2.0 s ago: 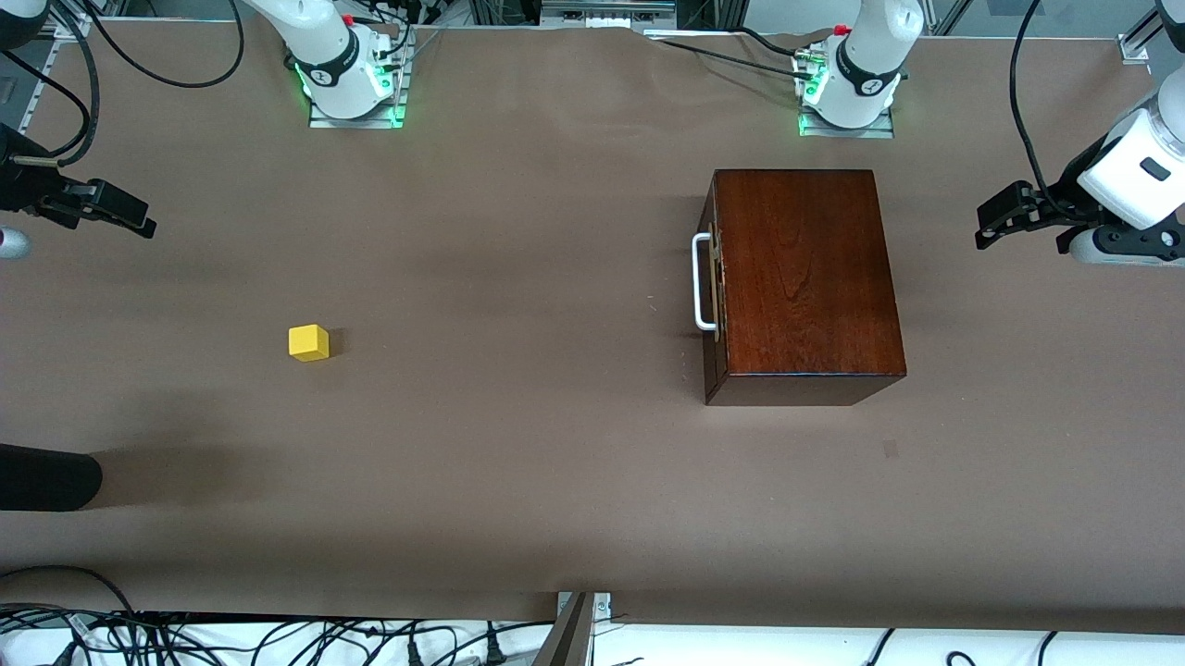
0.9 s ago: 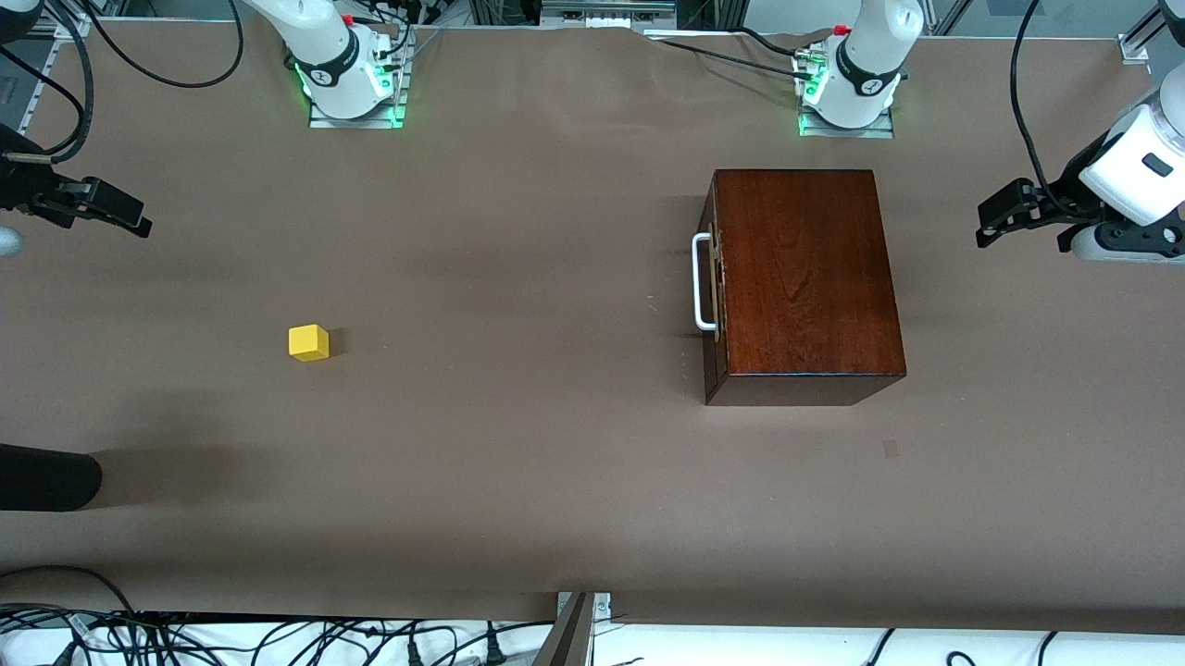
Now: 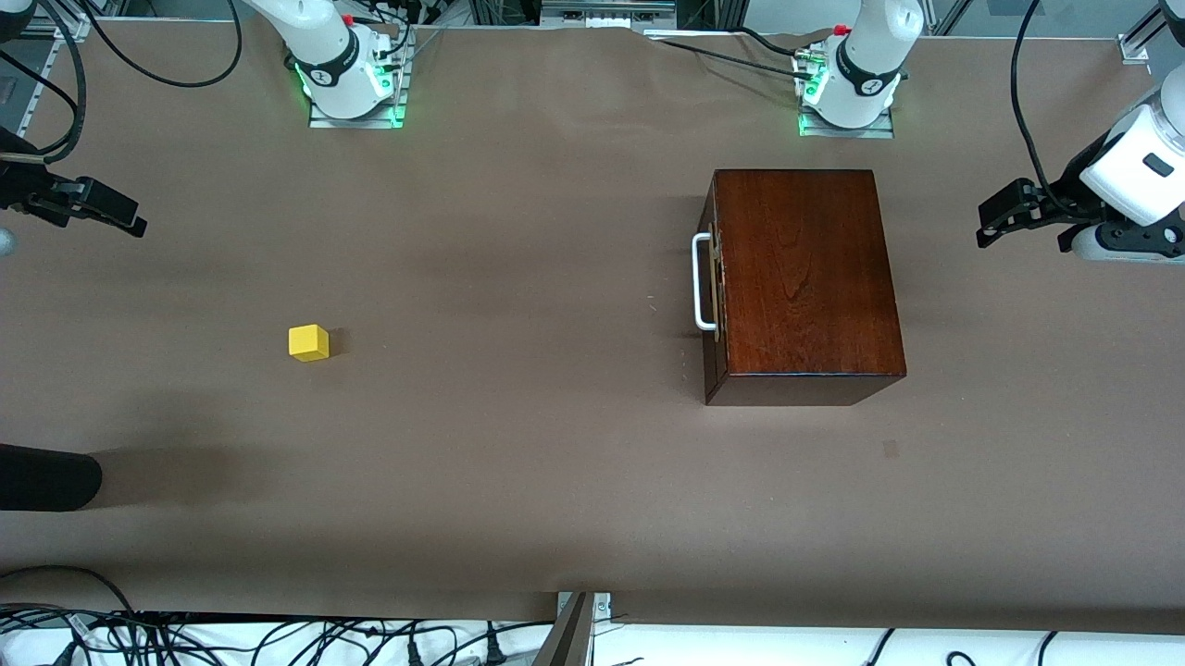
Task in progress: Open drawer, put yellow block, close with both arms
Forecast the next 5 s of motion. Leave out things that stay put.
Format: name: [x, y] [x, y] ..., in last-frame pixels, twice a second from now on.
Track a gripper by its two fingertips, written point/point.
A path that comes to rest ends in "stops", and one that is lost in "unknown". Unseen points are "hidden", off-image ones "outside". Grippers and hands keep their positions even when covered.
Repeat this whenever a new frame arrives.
robot's left gripper: [982, 240]/[1057, 244] [982, 240]/[1058, 244] [982, 240]/[1058, 244] [982, 240]/[1058, 244] [980, 240]/[1055, 244] [907, 246]/[981, 254] [780, 234]/[850, 240] [667, 222]/[731, 218] [639, 262]/[694, 256] [646, 285]/[698, 280] [652, 295]/[704, 291]
robot's right gripper: [70, 220]/[140, 230] [69, 220]/[139, 230] [68, 220]/[138, 230] [65, 219]/[136, 229] [65, 219]/[136, 228] [68, 220]/[140, 228] [69, 221]/[140, 228] [70, 222]/[141, 229] [78, 223]/[148, 230] [107, 242]/[173, 249] [159, 278]/[219, 282]

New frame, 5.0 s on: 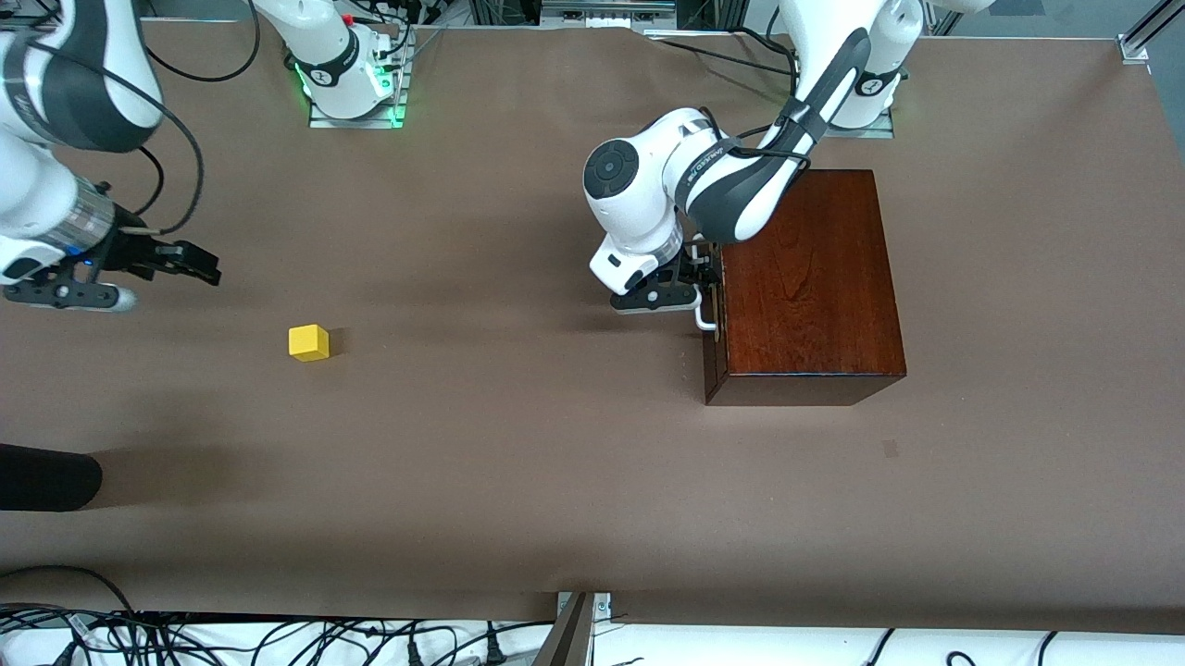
wooden drawer with white handle: [781, 283] [781, 283] [773, 283] [748, 283] [728, 283] [713, 283] stops
robot's left gripper: [652, 295]/[703, 290] [650, 299]/[701, 293] [636, 301]/[686, 296] [610, 293]/[660, 286] [585, 292]/[634, 284] [572, 292]/[622, 284] [573, 278]/[622, 268] [576, 255]/[627, 241] [611, 249]/[671, 227] [747, 241]/[817, 221] [918, 244]/[995, 236]
robot's right gripper: [155, 275]/[215, 280] [201, 300]/[257, 298] [232, 326]/[285, 319] [278, 340]/[325, 324] [284, 344]/[329, 324] [282, 348]/[325, 327] [286, 350]/[327, 331] [297, 349]/[322, 338] [287, 360]/[314, 348] [280, 363]/[308, 350] [277, 357]/[309, 344]

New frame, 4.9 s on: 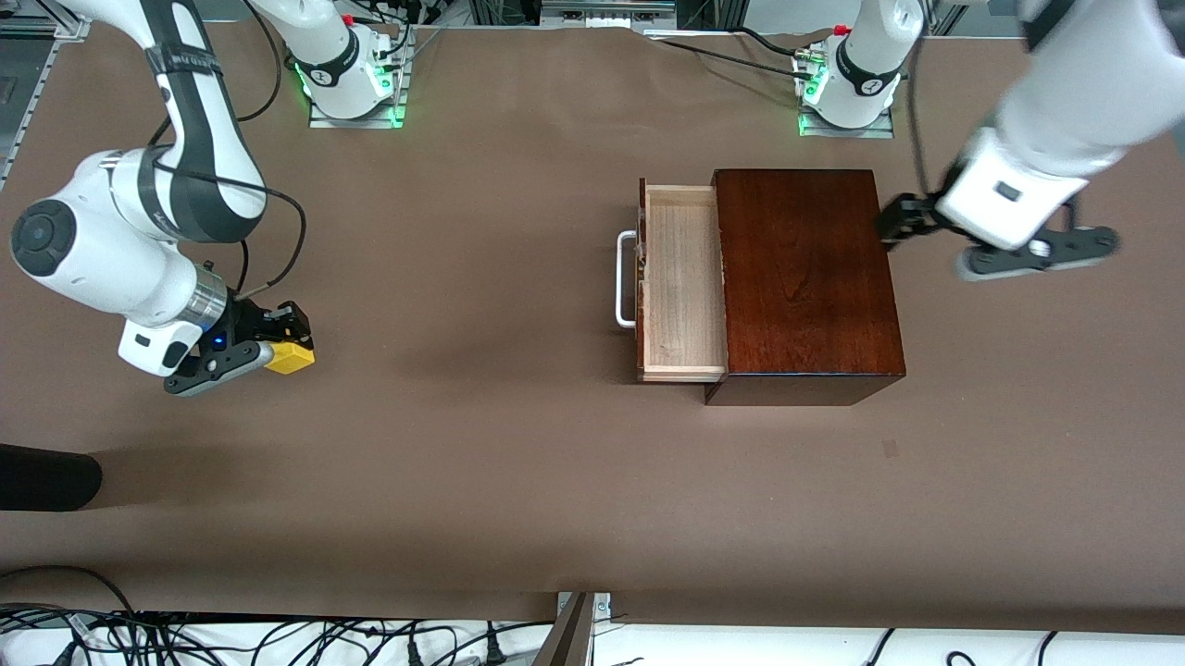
yellow block: [287, 353] [333, 336] [426, 306] hidden hidden [631, 255] [644, 266] [663, 272] [674, 276] stops
robot's left gripper: [886, 242]/[963, 231] [972, 250]/[1049, 247] [995, 241]/[1068, 240] [1015, 243]/[1087, 240] [1035, 244]/[1106, 239] [1042, 256]/[1111, 249] stops
robot's right gripper: [276, 358]/[307, 346] [316, 343]/[350, 327] [406, 316]/[438, 294] [503, 282]/[531, 257] [570, 265]/[594, 237] [610, 266]/[627, 237] [628, 284]/[640, 255] [653, 287]/[663, 258] [665, 292]/[674, 264] [673, 298]/[680, 271] [675, 296]/[682, 270]

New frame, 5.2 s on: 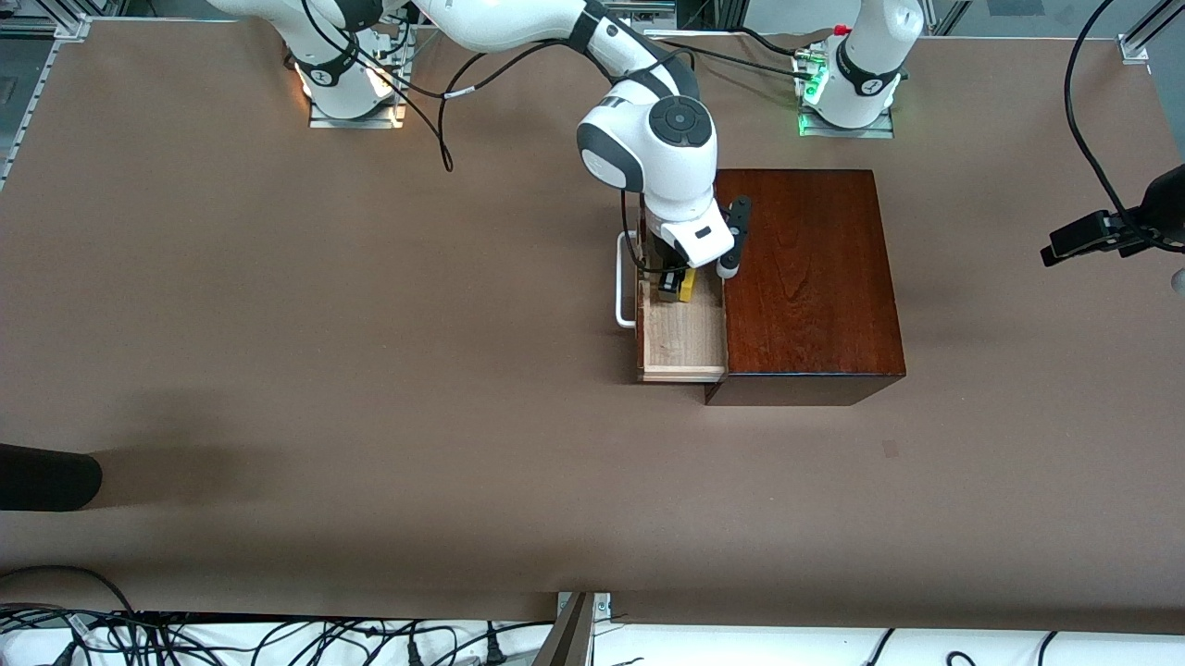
robot's left gripper: [1046, 258]/[1116, 250] [1046, 258]/[1116, 250] [1051, 258]/[1121, 250] [1057, 257]/[1130, 250] [1053, 257]/[1127, 250] [1006, 251]/[1080, 249] [883, 230]/[954, 218] [727, 219]/[789, 194] [627, 245]/[678, 211] [568, 255]/[606, 217] [571, 260]/[587, 242]
robot's right gripper: [673, 299]/[680, 273] [670, 304]/[680, 272] [664, 308]/[677, 264] [663, 287]/[678, 241] [602, 309]/[629, 260] [472, 355]/[518, 305] [356, 365]/[414, 322] [223, 346]/[294, 322] [134, 291]/[208, 285] [81, 257]/[156, 257] [88, 249]/[161, 250]

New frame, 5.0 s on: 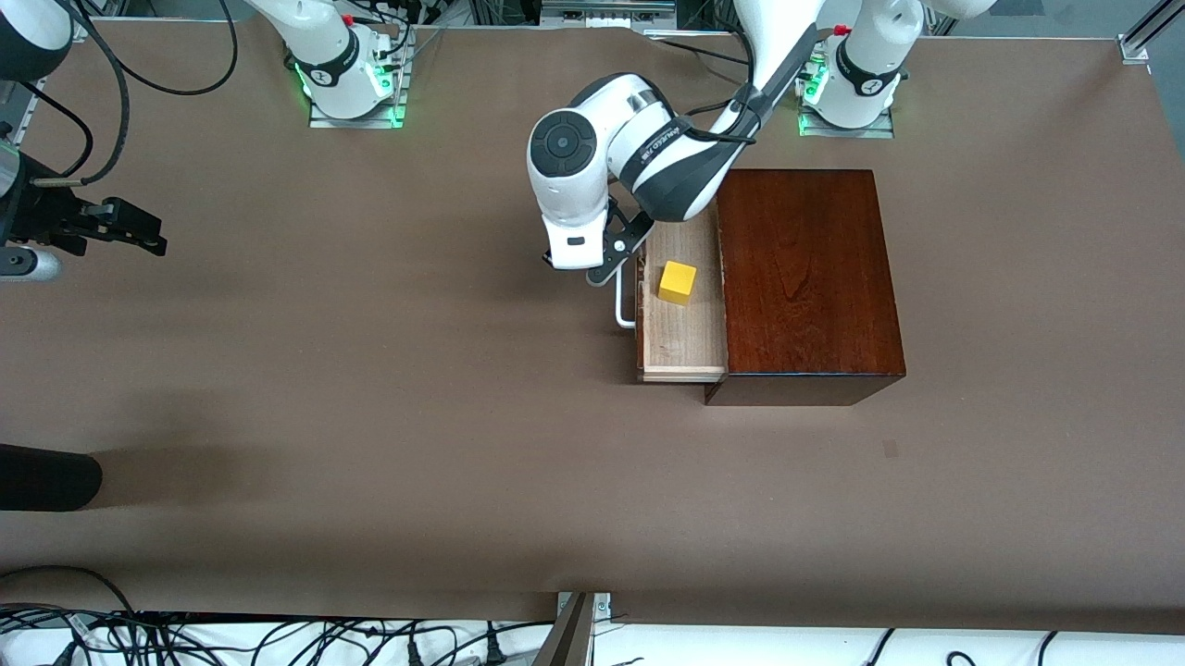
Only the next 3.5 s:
wooden drawer with white handle: [705, 283] [705, 283] [707, 283] [740, 283] [776, 283] stops
robot's left gripper: [570, 260]/[589, 240] [594, 272]/[594, 272] [606, 285]/[606, 284] [632, 288]/[633, 288] [671, 296]/[671, 295] [679, 297]/[682, 294] [651, 275]/[675, 245] [776, 260]/[829, 225]

